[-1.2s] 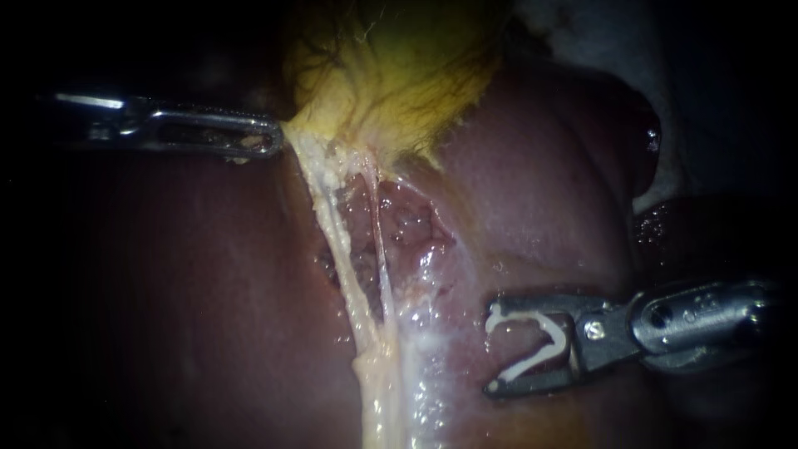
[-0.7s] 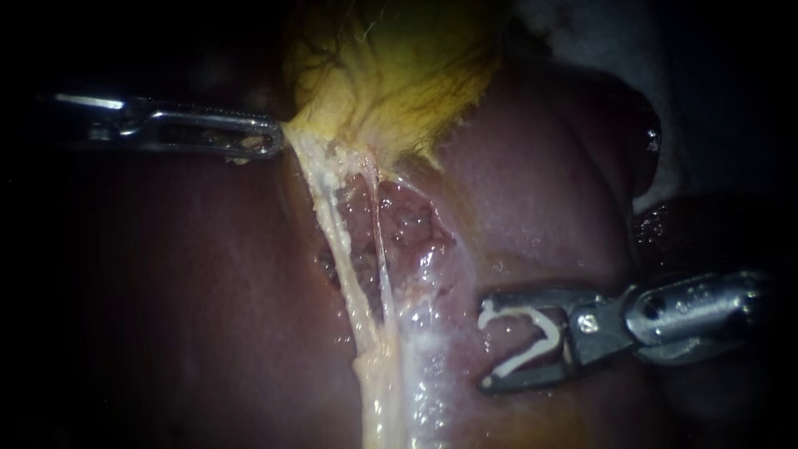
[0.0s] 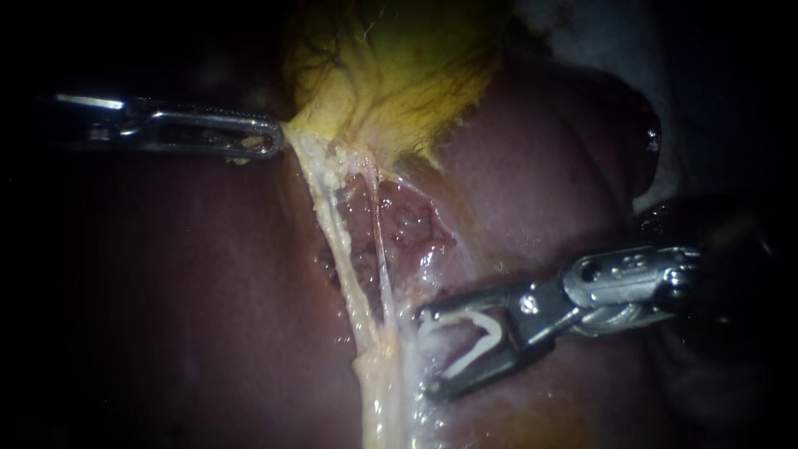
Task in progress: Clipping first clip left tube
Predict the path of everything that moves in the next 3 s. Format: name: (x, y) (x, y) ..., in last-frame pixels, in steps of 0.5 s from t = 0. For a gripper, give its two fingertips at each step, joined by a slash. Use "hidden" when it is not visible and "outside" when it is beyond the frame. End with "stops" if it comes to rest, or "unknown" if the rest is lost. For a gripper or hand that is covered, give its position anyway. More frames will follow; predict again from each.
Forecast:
white surgical clip: (464, 340) (431, 321) (412, 299) (404, 296) (389, 304) (372, 321) (361, 335)
right gripper: (416, 314)/(428, 394) (390, 299)/(403, 375) (378, 277)/(385, 346) (372, 273)/(378, 338) (356, 287)/(366, 348) (334, 309)/(354, 369) (318, 327)/(345, 384)

